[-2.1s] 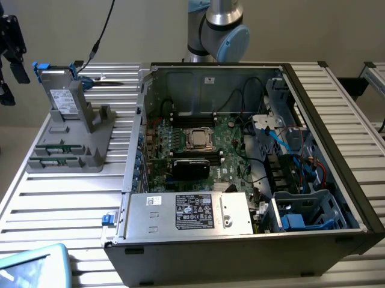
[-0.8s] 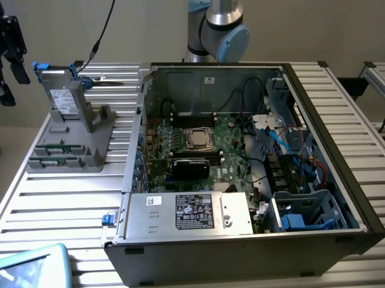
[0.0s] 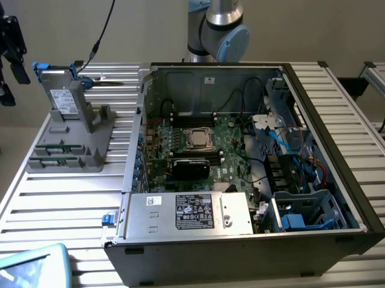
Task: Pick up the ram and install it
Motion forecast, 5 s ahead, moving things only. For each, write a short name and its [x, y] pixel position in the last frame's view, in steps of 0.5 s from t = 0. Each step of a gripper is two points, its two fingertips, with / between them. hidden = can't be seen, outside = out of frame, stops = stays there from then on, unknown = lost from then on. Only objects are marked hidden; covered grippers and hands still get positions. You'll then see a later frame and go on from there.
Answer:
black robot gripper: [9, 104]/[25, 83] [8, 104]/[25, 81] [7, 105]/[26, 80] [7, 105]/[26, 80] [9, 105]/[26, 82] [11, 105]/[25, 85] [12, 106]/[26, 87] [12, 107]/[26, 88] [13, 108]/[27, 90] [14, 110]/[28, 91] [15, 112]/[29, 93]

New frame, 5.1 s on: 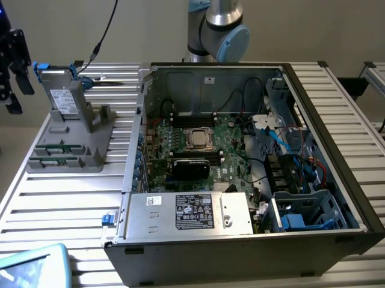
black robot gripper: [16, 112]/[29, 94] [17, 114]/[30, 95] [18, 116]/[31, 97] [19, 117]/[32, 98] [21, 119]/[33, 100] [22, 121]/[34, 102] [23, 123]/[35, 105] [24, 126]/[36, 107] [26, 128]/[37, 109] [27, 130]/[39, 111] [28, 132]/[40, 113]

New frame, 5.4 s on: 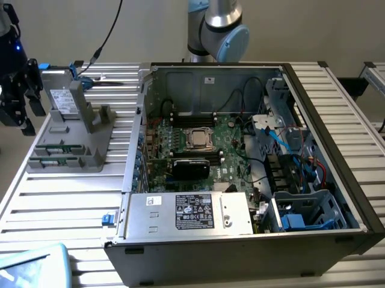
black robot gripper: [29, 134]/[41, 115] [31, 135]/[42, 116] [33, 136]/[43, 117] [34, 138]/[45, 118] [36, 139]/[46, 119] [38, 140]/[48, 121] [39, 141]/[49, 122] [41, 143]/[51, 124] [42, 144]/[52, 125] [43, 146]/[53, 127] [44, 147]/[54, 129]

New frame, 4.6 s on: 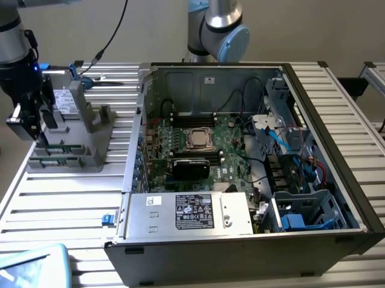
black robot gripper: [43, 146]/[53, 127] [45, 147]/[54, 129] [46, 149]/[55, 131] [47, 150]/[56, 133] [49, 152]/[58, 135] [51, 155]/[59, 137] [53, 157]/[60, 139] [53, 159]/[61, 141] stops

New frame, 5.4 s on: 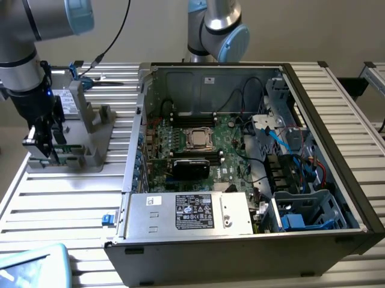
black robot gripper: [55, 161]/[63, 143] [56, 162]/[63, 144] [56, 162]/[63, 145] [57, 163]/[64, 146] [57, 163]/[64, 147] [57, 164]/[65, 149] [58, 164]/[66, 150] stops

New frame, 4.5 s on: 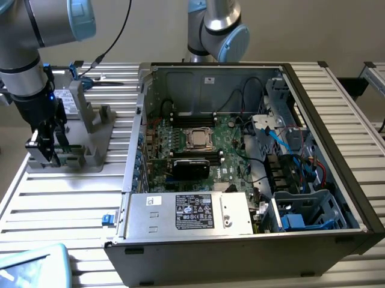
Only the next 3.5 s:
black robot gripper: [57, 166]/[66, 151] [58, 165]/[66, 152] [59, 164]/[65, 154] [59, 164]/[65, 154] [59, 164]/[65, 154] [60, 163]/[63, 158] stops

